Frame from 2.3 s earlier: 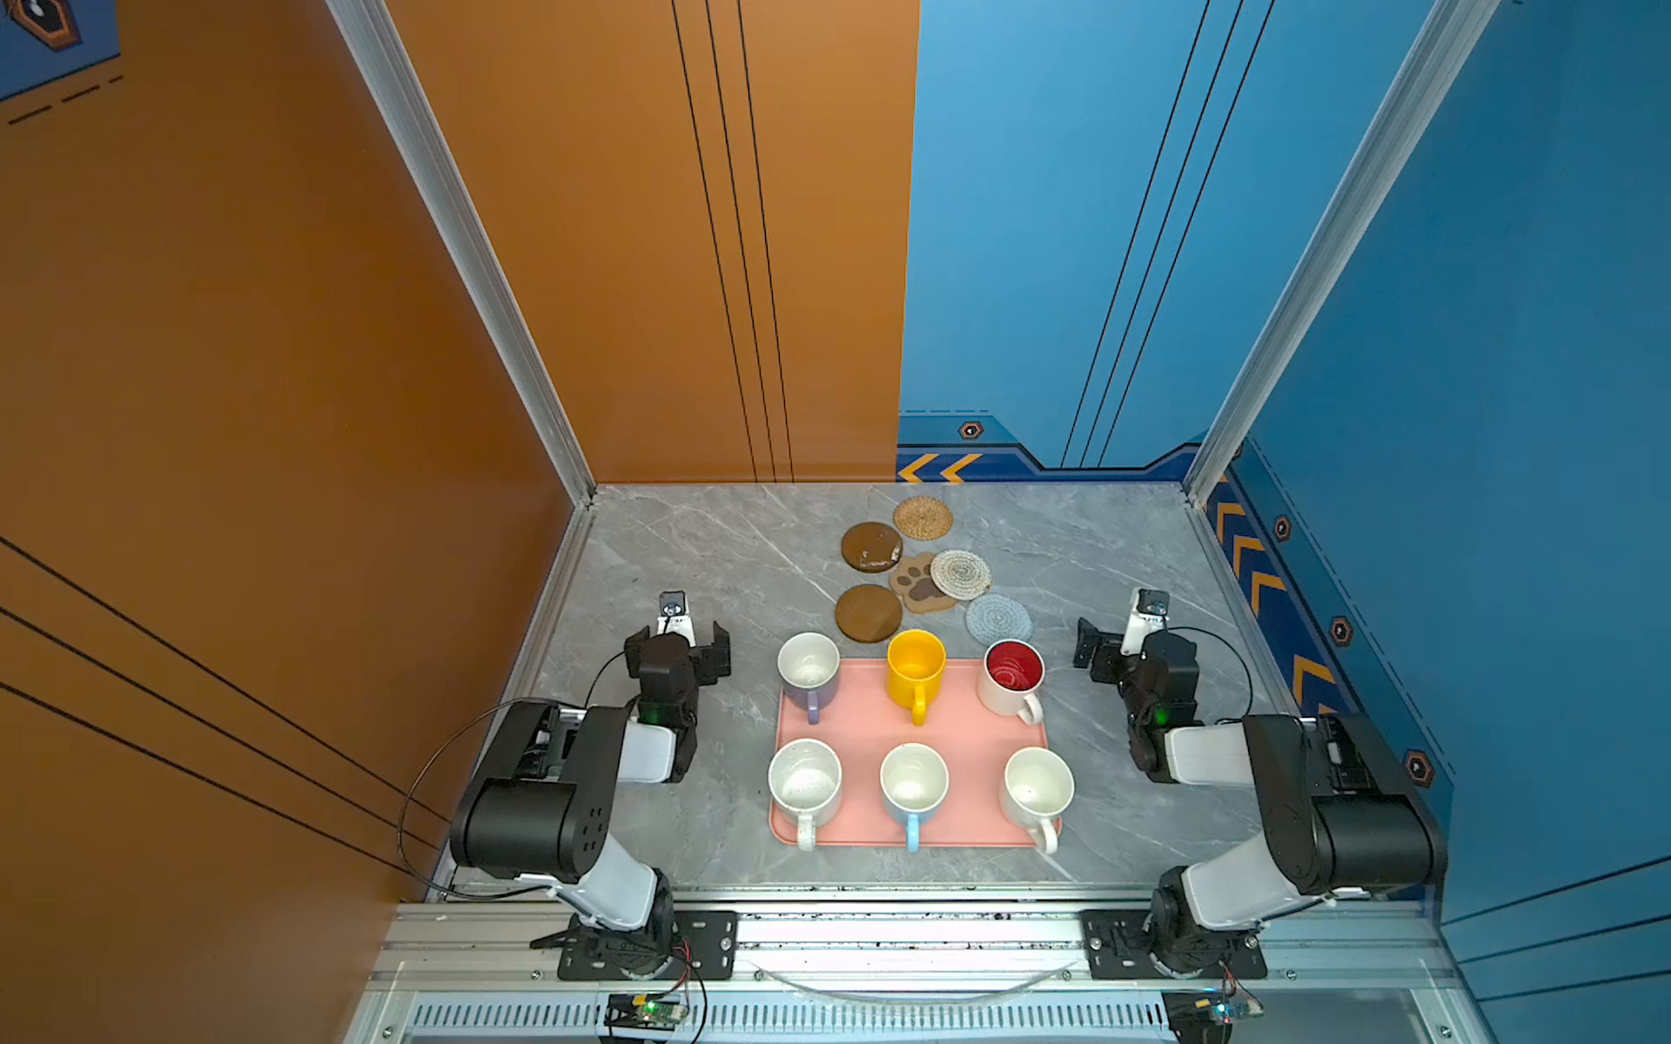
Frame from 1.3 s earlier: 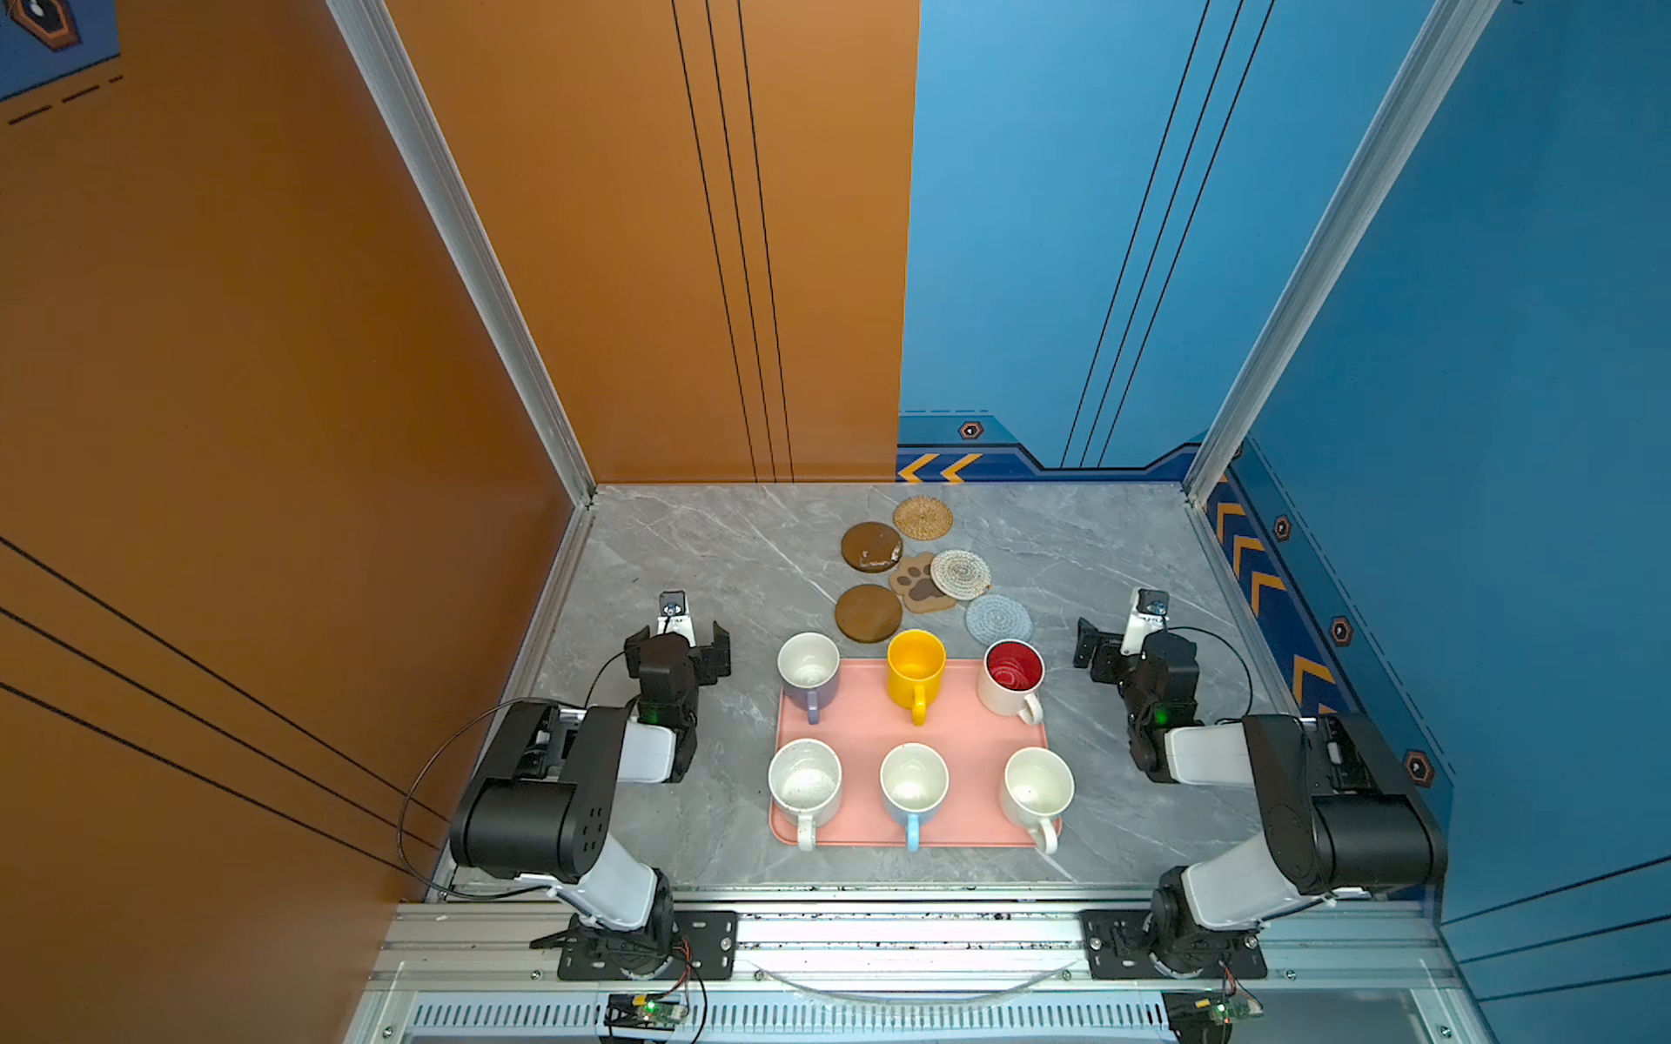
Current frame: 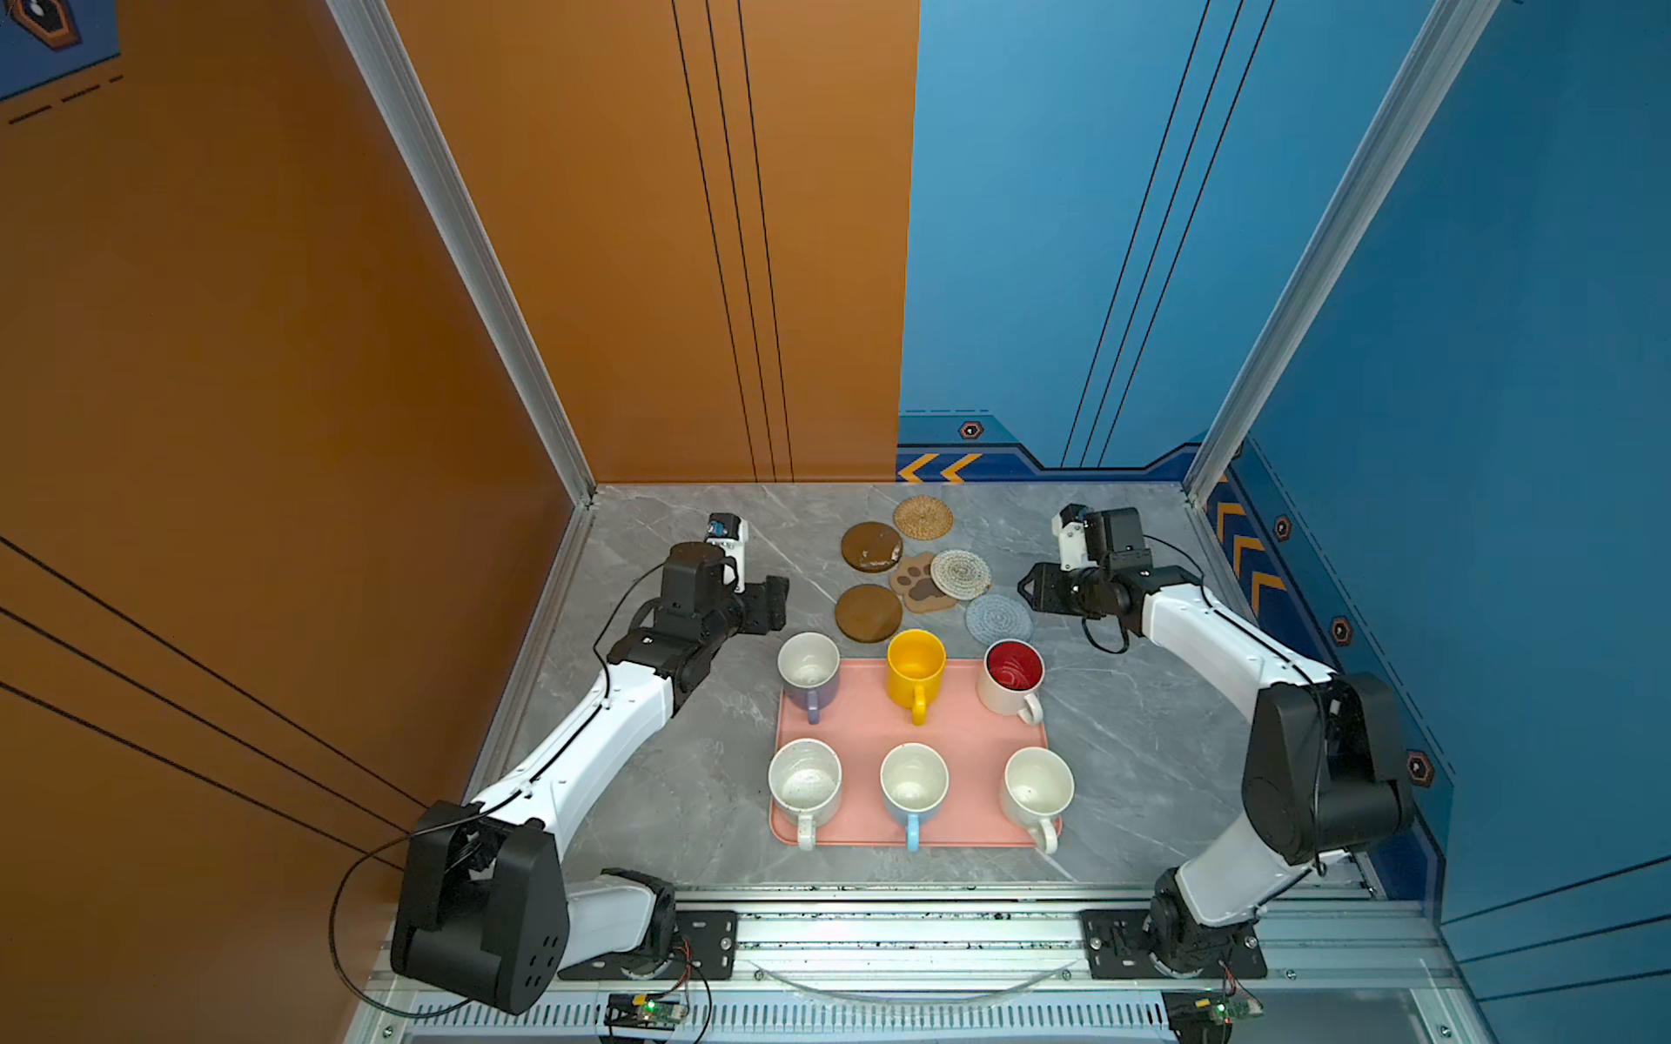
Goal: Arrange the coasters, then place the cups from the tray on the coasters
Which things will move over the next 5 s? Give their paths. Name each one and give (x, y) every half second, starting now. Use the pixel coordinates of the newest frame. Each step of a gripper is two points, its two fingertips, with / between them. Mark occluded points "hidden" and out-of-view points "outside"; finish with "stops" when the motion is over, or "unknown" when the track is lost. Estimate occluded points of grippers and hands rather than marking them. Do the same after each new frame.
light blue round coaster: (997, 619) (1003, 616) (1008, 613) (1042, 606) (1060, 592) stops
robot's right gripper: (1022, 588)/(1047, 591) (987, 626)/(991, 627) (998, 620)/(999, 620) (1033, 610)/(1033, 611) (1051, 590)/(1052, 591) (1049, 578)/(1050, 579) (953, 536)/(963, 539) (921, 553)/(935, 558) (906, 545)/(920, 551) (910, 554)/(923, 560) (920, 555)/(933, 561)

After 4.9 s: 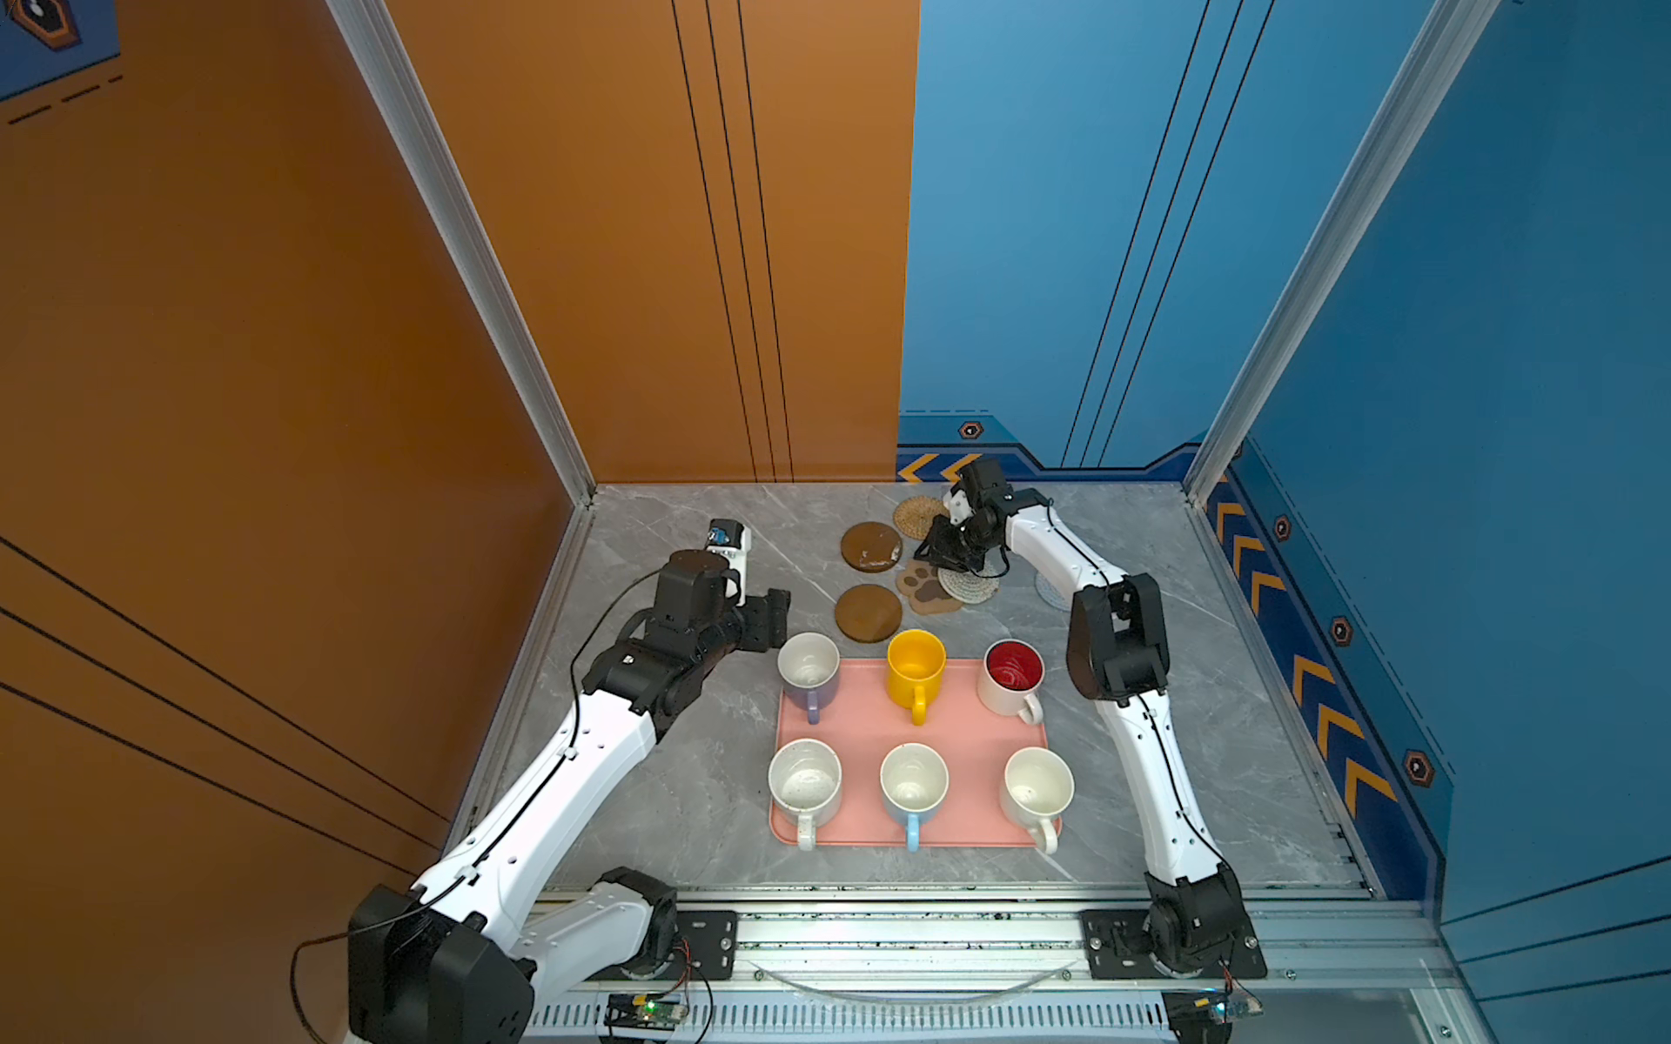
robot's left gripper: (734, 592)/(789, 598) (734, 592)/(789, 598) (734, 592)/(789, 598) (737, 594)/(793, 600) (739, 594)/(795, 600) (742, 594)/(797, 601) (827, 556)/(853, 560) (922, 554)/(924, 554) (957, 575)/(958, 575) (950, 590)/(951, 590) (939, 589)/(940, 589)
robot's right gripper: (918, 555)/(931, 561) (929, 554)/(942, 560) (944, 562)/(958, 568) (974, 582)/(986, 587) (988, 587)/(995, 590) (1012, 589)/(1016, 591) stops

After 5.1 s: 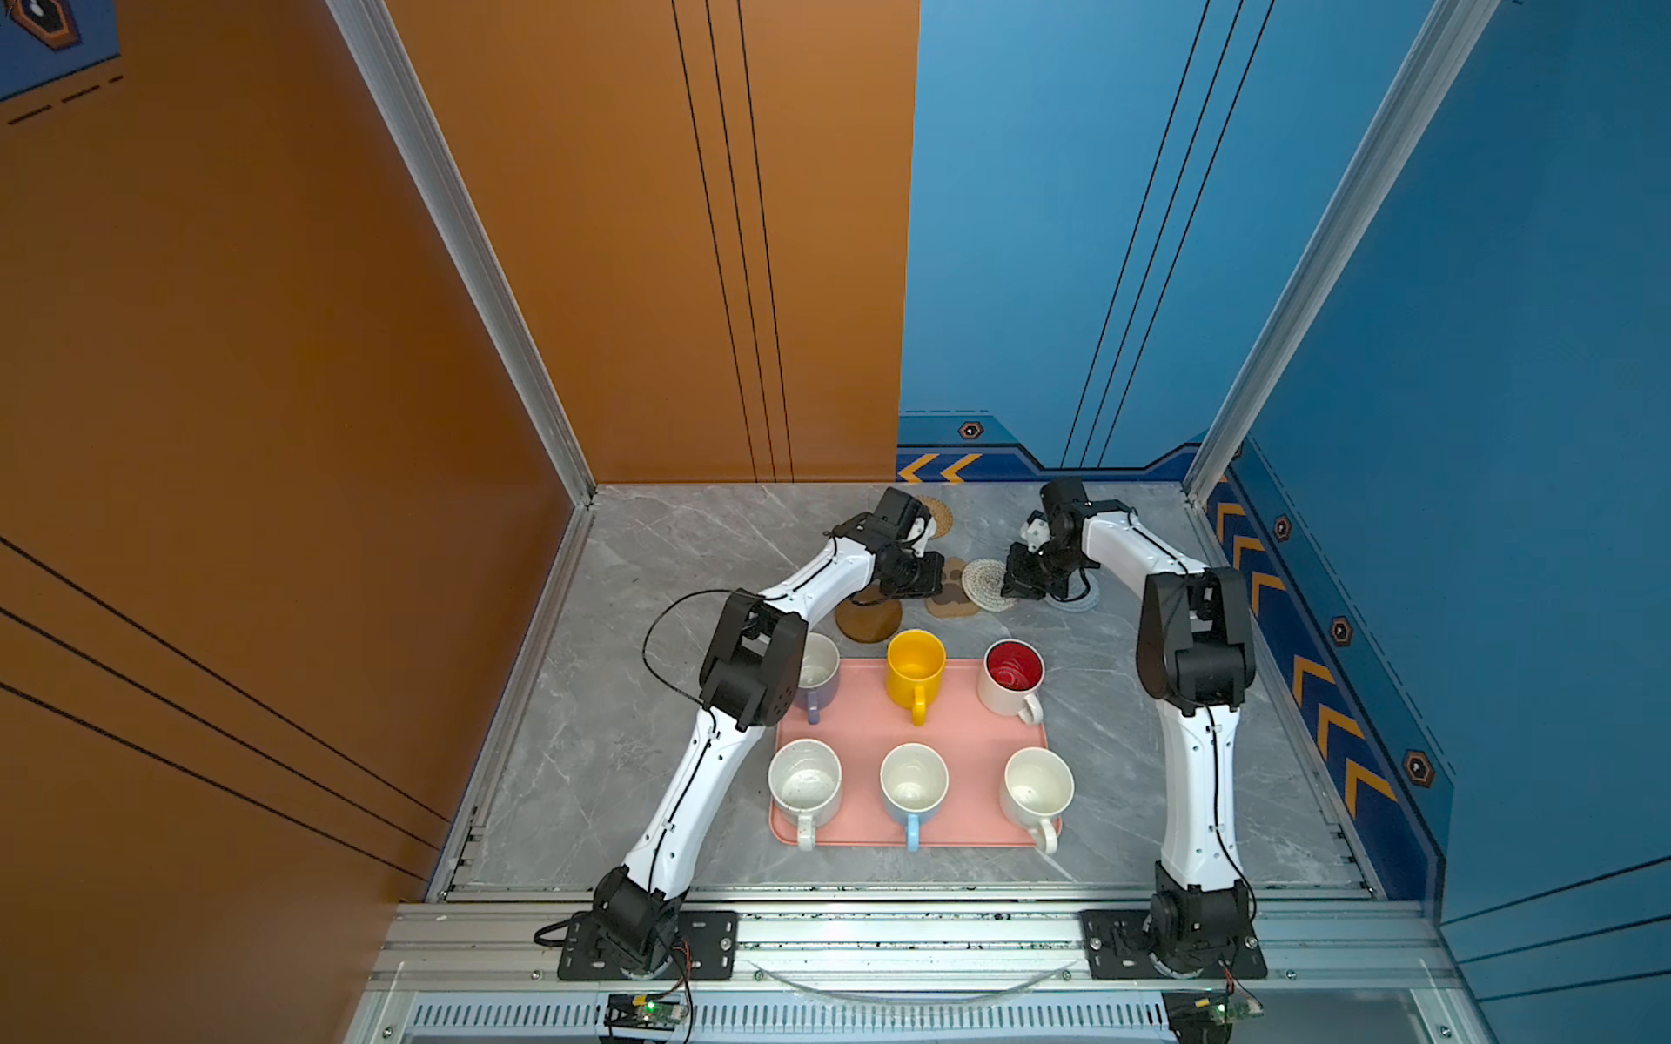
robot's left gripper: (939, 589)/(940, 589) (938, 590)/(940, 590) (938, 590)/(939, 590) (936, 590)/(937, 590) (935, 589)/(936, 589) (922, 585)/(923, 585) (899, 540)/(908, 541) (857, 585)/(888, 598) (856, 607)/(891, 623) stops
robot's right gripper: (1005, 594)/(1006, 595) (1011, 596)/(1012, 597) (1025, 596)/(1026, 597) (1031, 596)/(1032, 597) (1031, 588)/(1032, 589) (1026, 587)/(1029, 589) (1013, 554)/(1023, 560) (996, 593)/(1012, 600) (997, 596)/(1015, 604) stops

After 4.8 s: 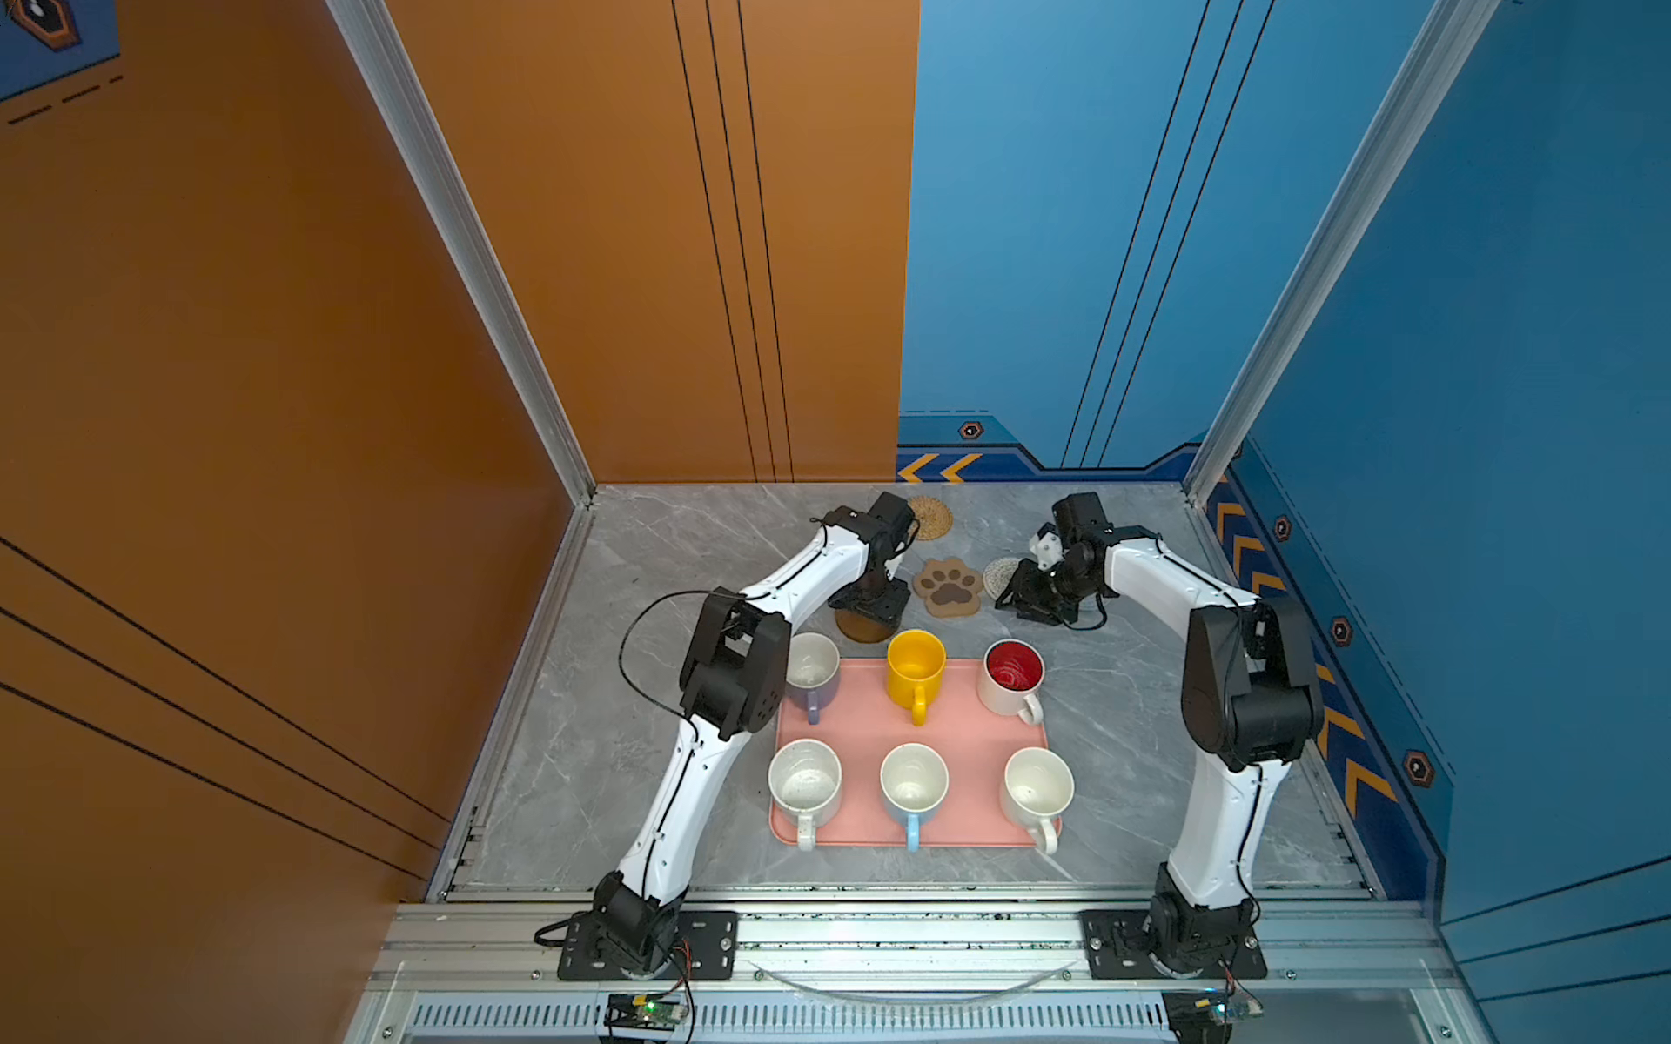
plain brown round coaster: (867, 613) (867, 613) (867, 613) (867, 613) (867, 613) (859, 611) (843, 607) (813, 599) (787, 589) (768, 584) (765, 582)
robot's left gripper: (858, 607)/(894, 622) (848, 602)/(884, 616) (838, 595)/(873, 608) (859, 595)/(894, 611) (871, 601)/(905, 619) (866, 609)/(900, 627) (844, 602)/(876, 617) (813, 593)/(844, 606) (787, 587)/(818, 598) (767, 581)/(797, 592) (781, 548)/(817, 558)

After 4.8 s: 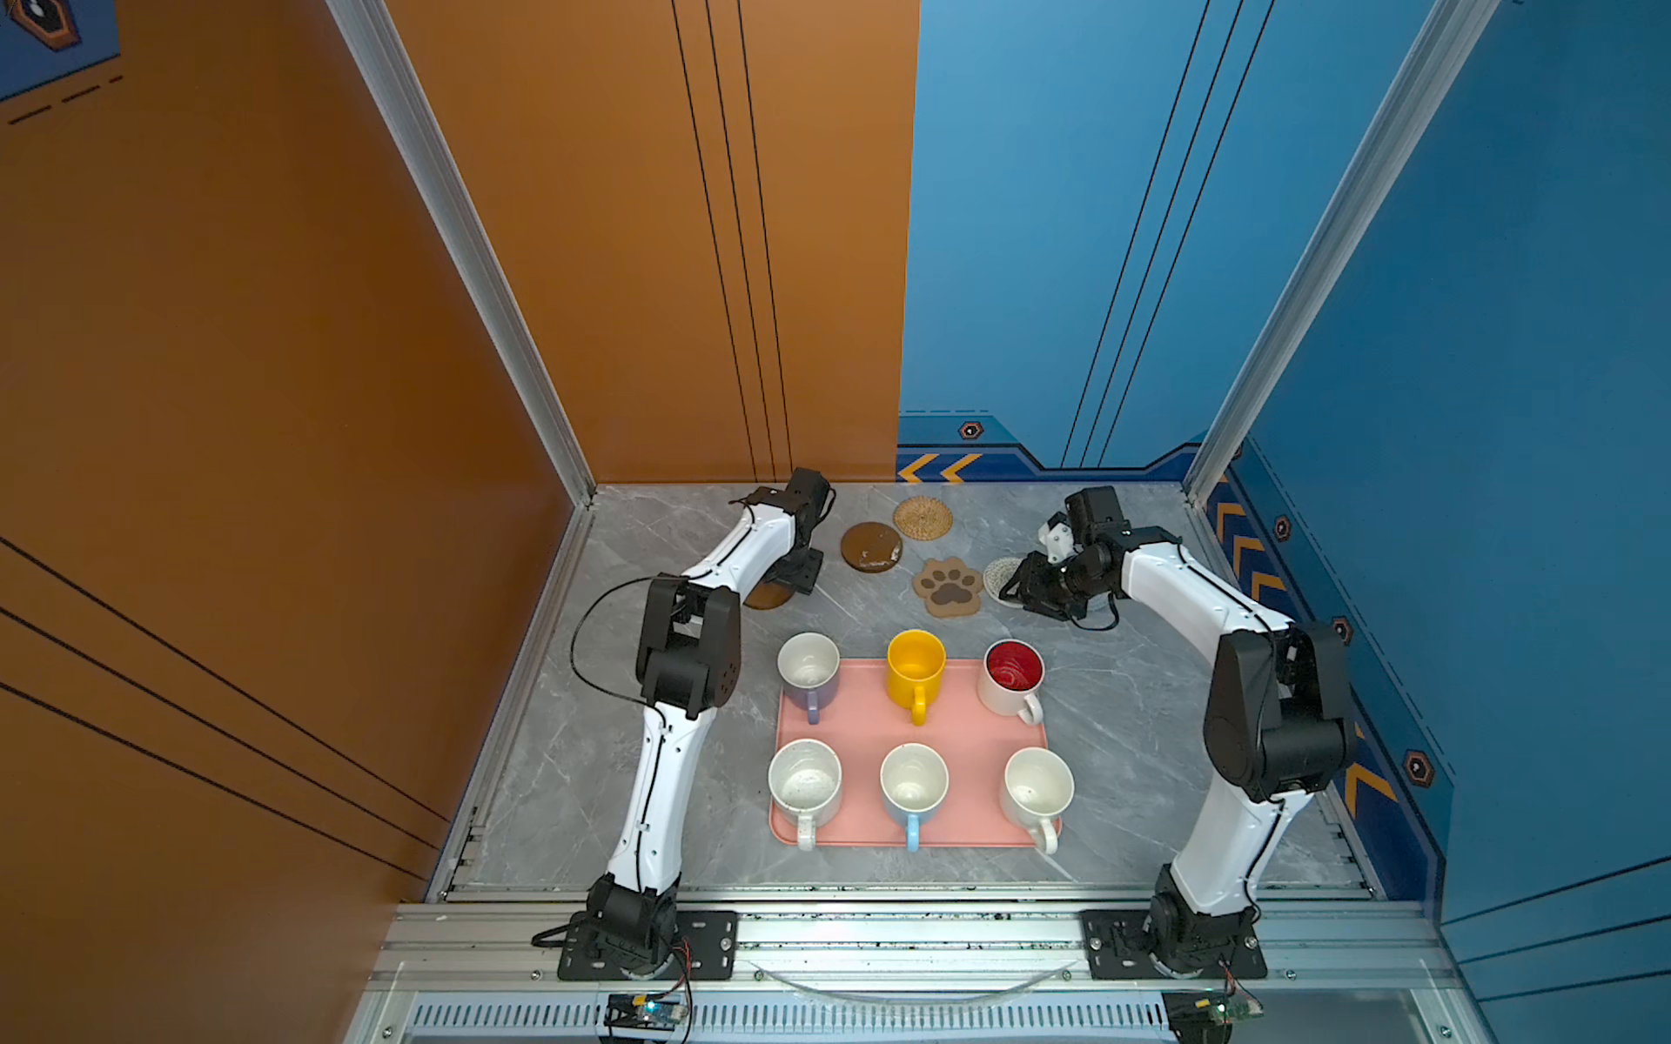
glossy dark brown coaster: (869, 545) (869, 545) (869, 545) (869, 545) (869, 545) (868, 546) (862, 551) (853, 564) (840, 579) (831, 584) (822, 589)
robot's left gripper: (768, 574)/(801, 586) (807, 529)/(843, 536) (843, 538)/(845, 538) (834, 516)/(835, 516) (834, 516)/(835, 516) (837, 524)/(838, 523) (838, 531)/(839, 530) (838, 541)/(839, 540) (832, 548)/(833, 548) (827, 536)/(828, 536) (825, 513)/(825, 513)
robot's right gripper: (1003, 595)/(1024, 605) (995, 582)/(1015, 592) (933, 542)/(934, 542) (912, 544)/(912, 545) (909, 536)/(909, 536) (908, 539)/(909, 539) (898, 542)/(898, 543) (885, 551)/(886, 552) (872, 563)/(873, 564) (866, 569)/(867, 570) (857, 575)/(858, 576)

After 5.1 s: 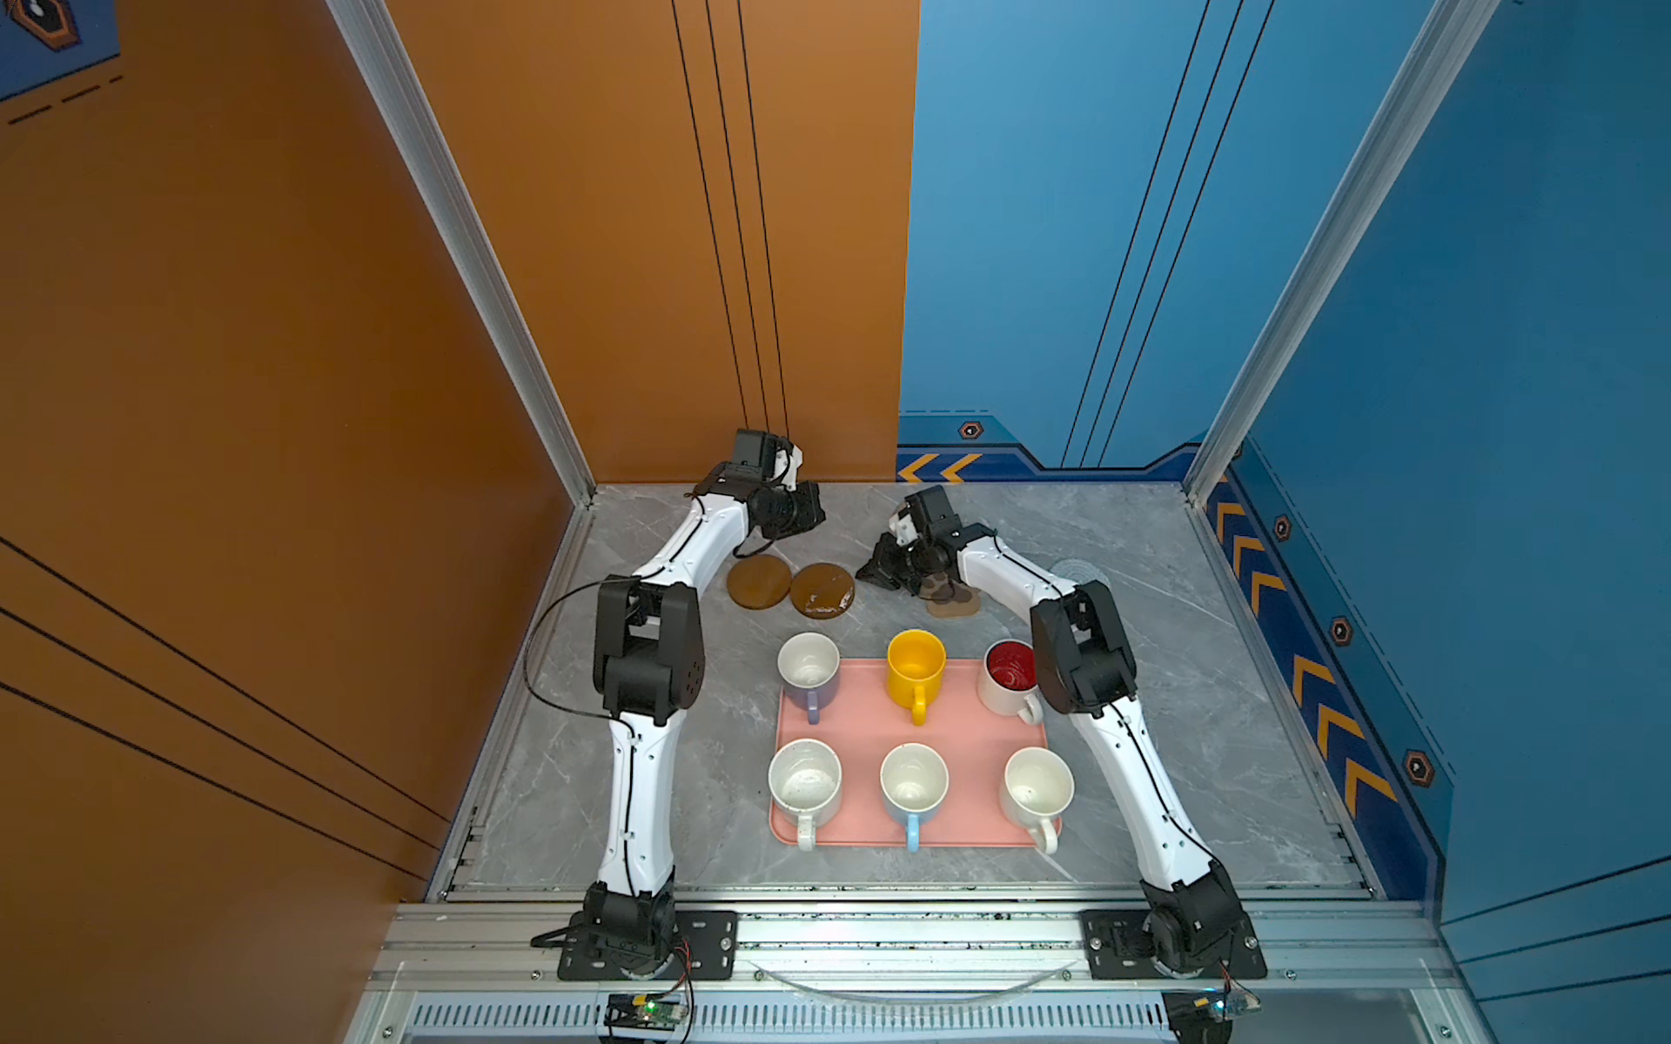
tan woven coaster: (922, 519) (922, 519) (922, 519) (921, 519) (919, 519) (902, 530) (890, 553) (884, 569) (880, 582) stops
robot's left gripper: (826, 516)/(827, 515) (840, 515)/(841, 515) (857, 553)/(859, 553) (864, 560)/(865, 560) (863, 567)/(865, 567) (863, 574)/(865, 574) (859, 578)/(860, 578) (853, 582)/(854, 582) (850, 580)/(851, 580) (850, 580)/(851, 580) (836, 577)/(839, 576)
robot's right gripper: (860, 574)/(860, 574) (913, 520)/(914, 520) (930, 515)/(931, 516) (937, 520)/(938, 521) (935, 517)/(936, 518) (915, 528)/(918, 530) (902, 553)/(904, 555) (899, 567)/(901, 568) (894, 580)/(896, 580) stops

